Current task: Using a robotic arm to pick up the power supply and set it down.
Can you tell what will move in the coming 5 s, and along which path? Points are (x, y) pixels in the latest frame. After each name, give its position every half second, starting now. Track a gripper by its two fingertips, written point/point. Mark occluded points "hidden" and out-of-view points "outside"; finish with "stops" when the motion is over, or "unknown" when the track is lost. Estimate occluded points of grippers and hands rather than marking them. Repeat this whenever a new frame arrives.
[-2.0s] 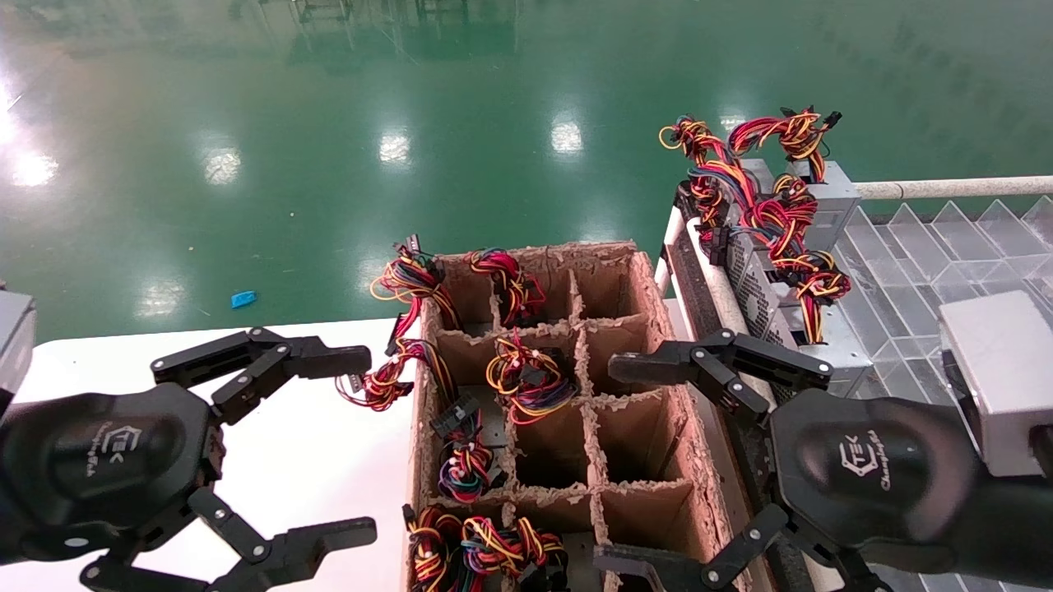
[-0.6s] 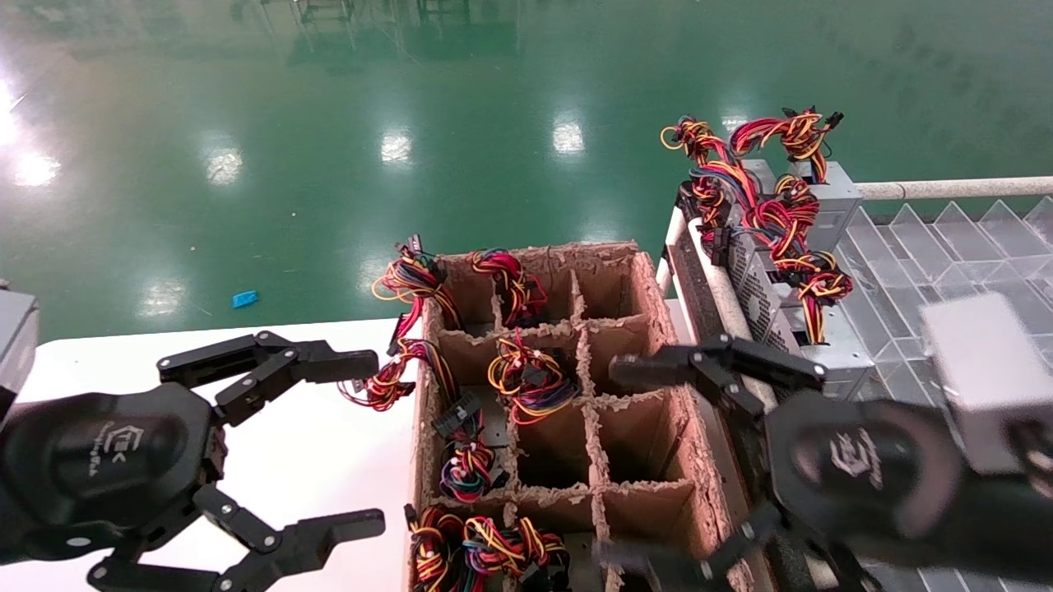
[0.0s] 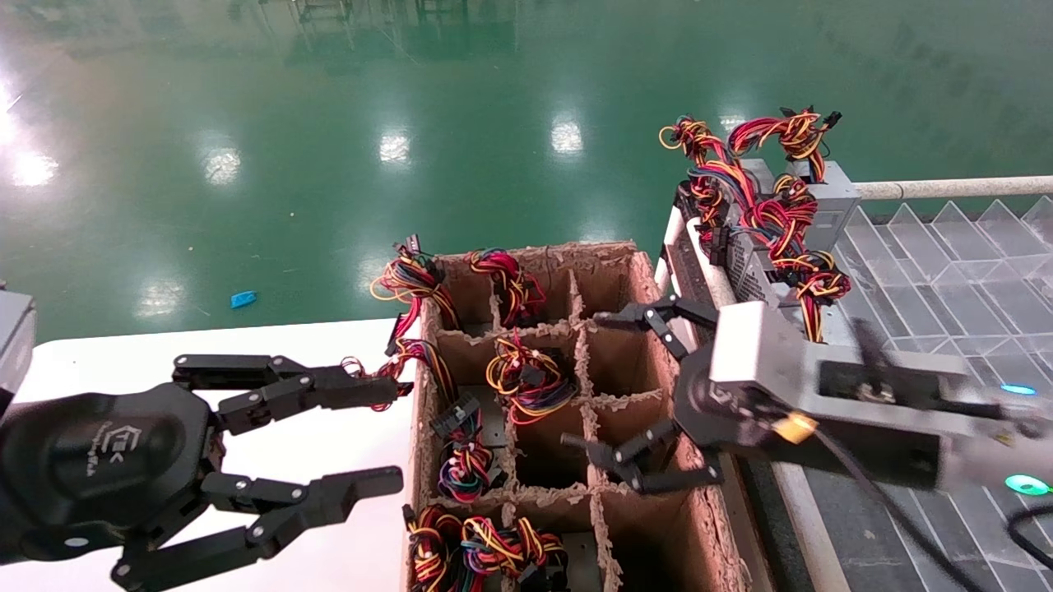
gray power supply with colored cables: (536, 388) (536, 388) (536, 387) (535, 384) (536, 376) (542, 359) (549, 341) (560, 268) (596, 155) (700, 125) (845, 125)
robot's left gripper: (360, 463)/(360, 368) (370, 429)/(369, 395) (371, 416)/(371, 407) stops
robot's right gripper: (576, 436)/(598, 344) (554, 432)/(571, 351) (545, 404)/(565, 332) (540, 390)/(557, 336) (541, 369)/(548, 345) (550, 345)/(552, 339) (552, 285)/(553, 281) (558, 137)/(560, 132) outside outside outside

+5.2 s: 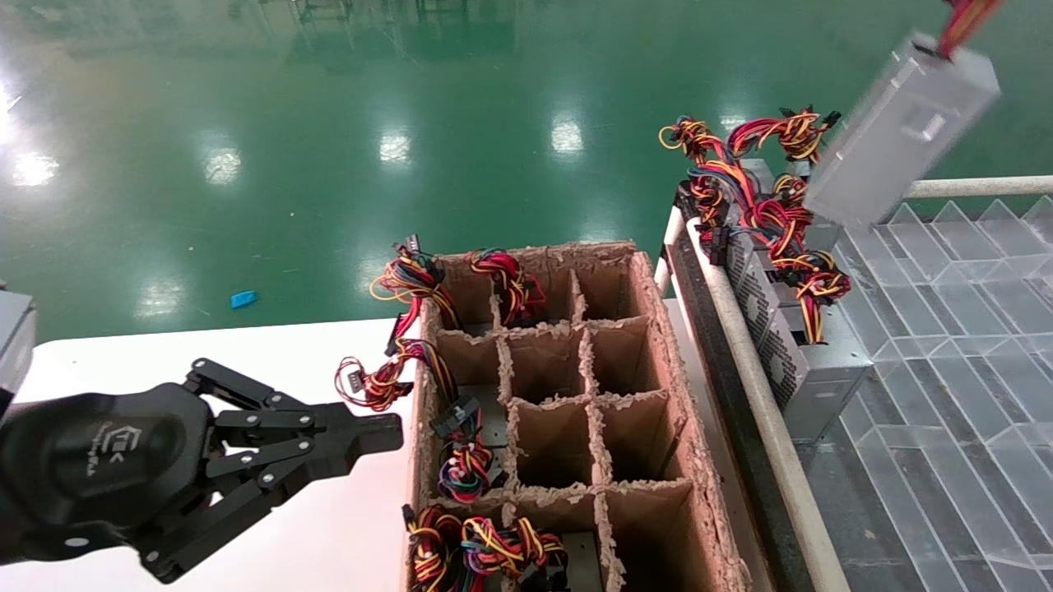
gray power supply with colored cables: (903, 125) (964, 164) (907, 235) (871, 234) (862, 231) (880, 227) (882, 220) (864, 221) (849, 225) (841, 227) (836, 230)
robot's right gripper: outside outside (985, 94)/(989, 89) (919, 108)/(922, 103) (878, 114)/(881, 110) (931, 107)/(934, 103) (946, 100)/(949, 96) (907, 113)/(910, 109) (858, 124)/(860, 120) (902, 115)/(905, 111) (843, 135)/(846, 131)

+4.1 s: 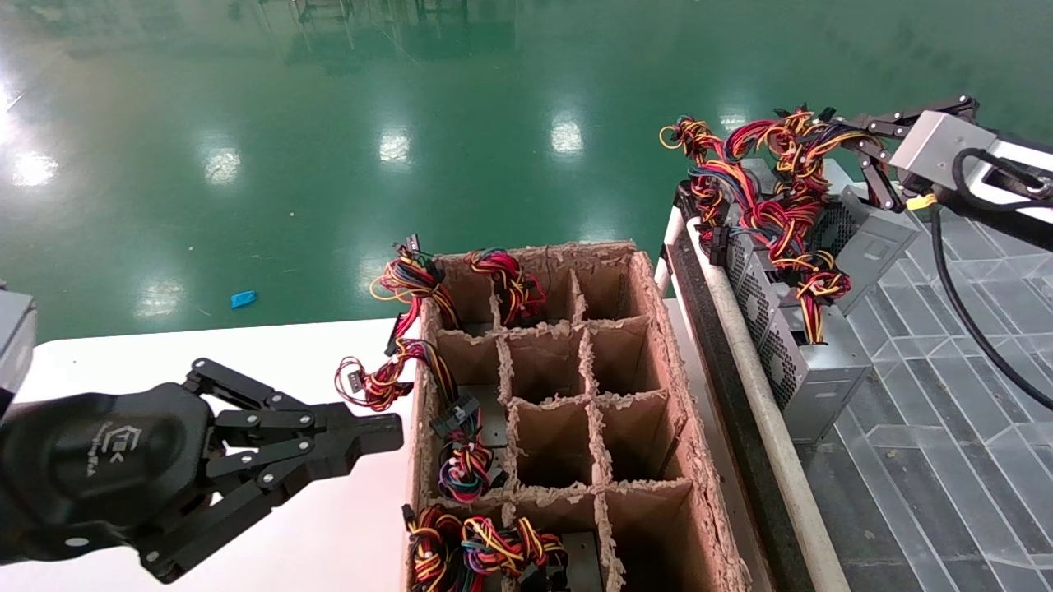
robot's left gripper: (371, 415)/(371, 408) (371, 415)/(371, 408) (371, 415)/(371, 408) (371, 415)/(371, 408) (371, 415)/(371, 408) (371, 415)/(371, 408) (371, 415)/(371, 408) (371, 415)/(371, 408) (371, 422)/(370, 401) (365, 450)/(364, 378) (348, 485)/(349, 353)
robot's right gripper: (862, 125)/(865, 121) (898, 115)/(900, 111) (833, 141)/(835, 137) (816, 152)/(819, 148) (824, 169)/(835, 149) (835, 179)/(864, 124) (838, 168)/(890, 83) (795, 199)/(845, 109) (734, 259)/(774, 166) (673, 353)/(700, 249) (619, 504)/(631, 366)

